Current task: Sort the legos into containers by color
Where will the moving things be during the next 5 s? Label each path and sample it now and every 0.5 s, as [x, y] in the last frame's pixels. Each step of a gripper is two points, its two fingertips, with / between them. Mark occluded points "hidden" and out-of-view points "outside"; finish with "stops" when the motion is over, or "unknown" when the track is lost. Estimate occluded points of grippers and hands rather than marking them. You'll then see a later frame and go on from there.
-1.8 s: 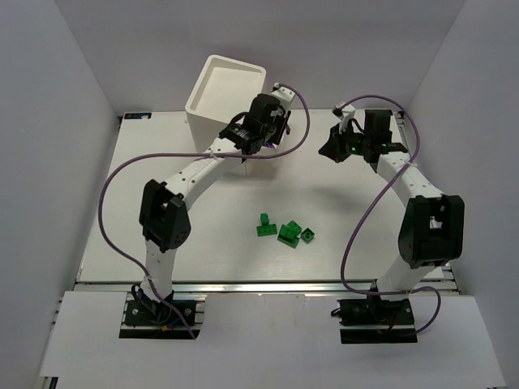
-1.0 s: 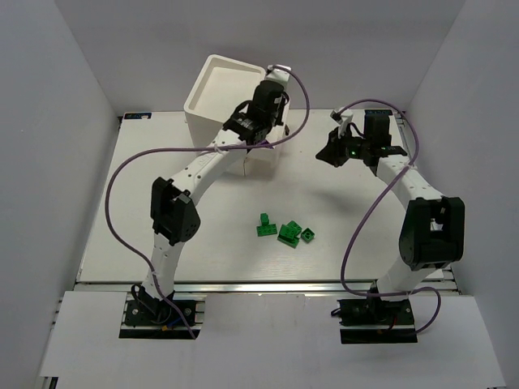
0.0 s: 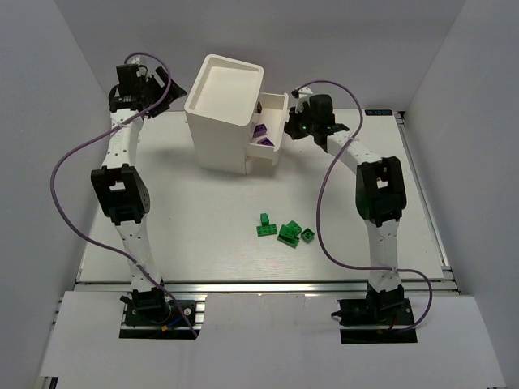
white drawer with brown knob: [266, 129] [259, 128] [249, 127] stops
white drawer with brown knob: [245, 143] [245, 143] [246, 143] [247, 143] [247, 143] [247, 143] [247, 143] [247, 143] [250, 143] [263, 146] [273, 148]
robot's left gripper: [169, 105]/[184, 93] [183, 108]/[195, 96] [187, 109]/[199, 97] [183, 121]/[195, 107] [160, 131]/[173, 114] [164, 138]/[177, 121] [159, 136]/[173, 119] [157, 144]/[172, 126] [157, 146]/[172, 129] [150, 151]/[167, 134] [179, 136]/[189, 133]
robot's right gripper: [285, 130]/[285, 130] [274, 131]/[274, 131] [261, 132]/[261, 132] [267, 145]/[276, 140] [274, 146]/[282, 135] [268, 145]/[276, 132] [259, 145]/[267, 132] [261, 141]/[263, 136] [265, 141]/[265, 141] [290, 146]/[290, 146] [299, 159]/[309, 143]

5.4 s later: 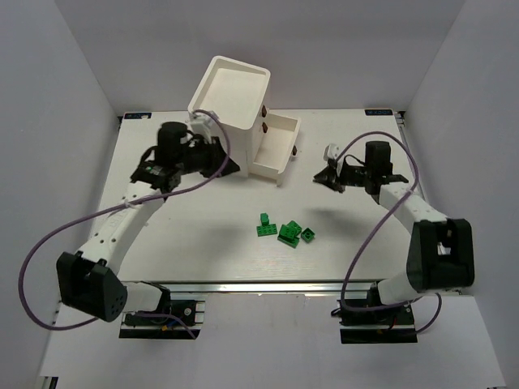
small green lego brick: [264, 219] [264, 219] [264, 219] [265, 218] hidden [274, 162] hidden [272, 163] stops
small green lego brick: [307, 235] [307, 235] [307, 235] [307, 235] [307, 235] [307, 235] [307, 235] [307, 235] [307, 233] [305, 201] hidden
robot's left gripper: [237, 167]/[238, 167] [245, 205]/[264, 206] [256, 219]/[275, 222] [264, 216]/[270, 217] [280, 164]/[286, 166] [268, 141]/[282, 142] [276, 147]/[278, 147] [240, 212]/[257, 215] [235, 222]/[254, 225] [240, 224]/[258, 230] [246, 226]/[263, 236]
robot's right gripper: [312, 180]/[313, 176] [301, 218]/[303, 194] [302, 203]/[315, 184] [303, 200]/[317, 181] [313, 193]/[320, 185] [308, 208]/[317, 192] [309, 230]/[309, 219] [314, 248]/[311, 224] [308, 240]/[304, 225] [308, 225]/[308, 216] [273, 154]/[278, 148]

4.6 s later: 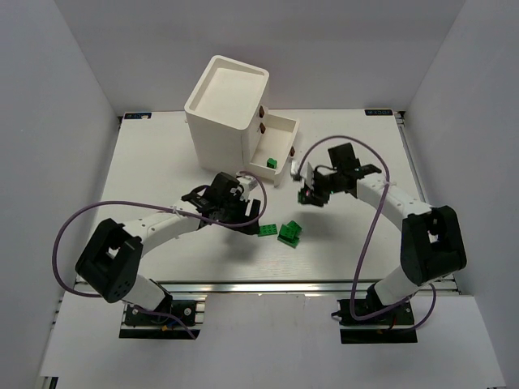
small green lego brick: [304, 196] hidden [278, 153] [278, 153] [278, 153] hidden hidden [278, 153] [278, 153] [278, 153] hidden
flat green lego plate: [267, 230] [267, 230] [268, 231] [269, 223] [278, 173] hidden hidden [256, 160] stops
green lego brick: [287, 232] [287, 232] [287, 232] [287, 232] [287, 232] [287, 232] [287, 232] [287, 232] [287, 232] [287, 232] [285, 204]
robot's left gripper: [241, 224]/[259, 231] [248, 227]/[265, 237] [252, 221]/[264, 238] [268, 221]/[271, 228] [274, 168]/[280, 173] [267, 148]/[279, 153] [280, 144]/[280, 144] [238, 189]/[252, 191] [228, 202]/[242, 202] [225, 205]/[240, 205] [238, 210]/[252, 212]
robot's right gripper: [301, 203]/[302, 194] [269, 156]/[278, 146] [283, 156]/[294, 145] [297, 163]/[309, 153] [303, 182]/[317, 167] [316, 179]/[323, 173] [312, 215]/[312, 198] [297, 240]/[293, 217] [287, 239]/[287, 218] [286, 239]/[286, 230] [274, 191]/[276, 182]

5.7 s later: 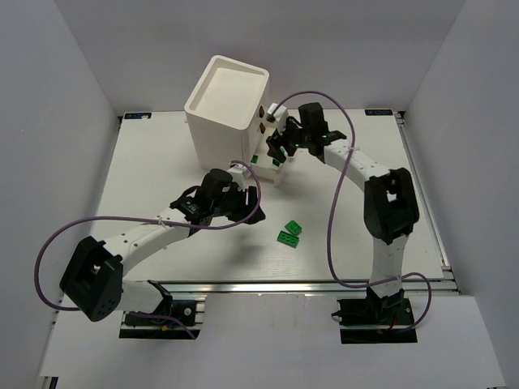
green lego brick: [294, 228] [294, 228] [294, 228] [294, 228] [294, 228] hidden hidden [258, 152] stops
long green lego brick: [288, 239] [288, 239] [288, 239] [288, 239] [288, 239] [288, 239] [288, 239] [288, 239] [288, 239] [288, 239] [284, 219]
robot's left gripper: [252, 212]/[265, 216] [253, 214]/[265, 218] [249, 219]/[262, 222] [247, 217]/[259, 221] [244, 219]/[257, 222] [247, 220]/[256, 223] [247, 224]/[257, 226] [245, 221]/[255, 224] [244, 219]/[254, 222] [241, 220]/[252, 223] [231, 217]/[242, 219]
robot's right gripper: [269, 153]/[279, 138] [295, 213]/[300, 199] [291, 229]/[300, 211] [288, 227]/[295, 214] [290, 232]/[296, 220] [291, 224]/[293, 219] [266, 145]/[275, 132] [285, 171]/[288, 154] [292, 243]/[295, 223] [285, 245]/[291, 226] [289, 239]/[291, 232]

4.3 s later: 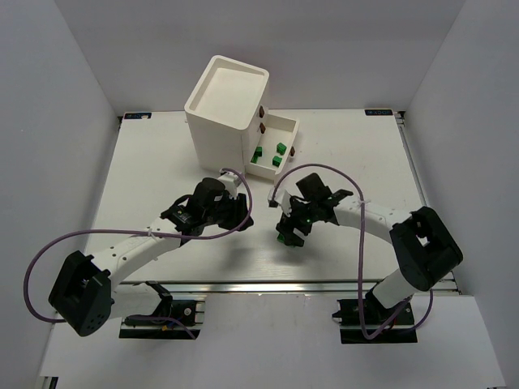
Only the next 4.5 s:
white drawer with brown knob: [272, 148] [272, 148] [272, 148] [272, 148] [272, 148] [272, 148] [270, 148] [259, 146] [247, 144] [247, 144]
small green lego brick: [277, 161] [277, 161] [277, 161] [277, 161] [277, 161] [277, 161] [275, 160] [264, 156] hidden hidden
small green lego brick: [281, 148] [281, 148] hidden hidden [281, 148] [281, 148] [279, 148] [268, 145] hidden hidden
green lego brick: [277, 160] [277, 160] [277, 160] [277, 160] [277, 160] [277, 160] [275, 159] [264, 154] hidden hidden
long green lego brick: [288, 239] [288, 237] [275, 175] hidden [268, 160] [268, 160] [267, 159] [255, 156] hidden hidden
robot's left gripper: [243, 219]/[253, 222] [235, 219]/[246, 222] [226, 215]/[238, 217] [221, 215]/[234, 216] [207, 188]/[207, 188] [161, 108]/[164, 106] [162, 102]/[173, 87] [185, 111]/[192, 99] [190, 120]/[199, 108] [165, 130]/[180, 114]
robot's right gripper: [285, 243]/[291, 223] [289, 241]/[292, 232] [278, 192]/[282, 184] [259, 155]/[276, 143] [294, 145]/[294, 145] [305, 147]/[305, 147] [303, 156]/[303, 156] [277, 145]/[277, 145] [264, 142]/[264, 142] [275, 150]/[292, 148]

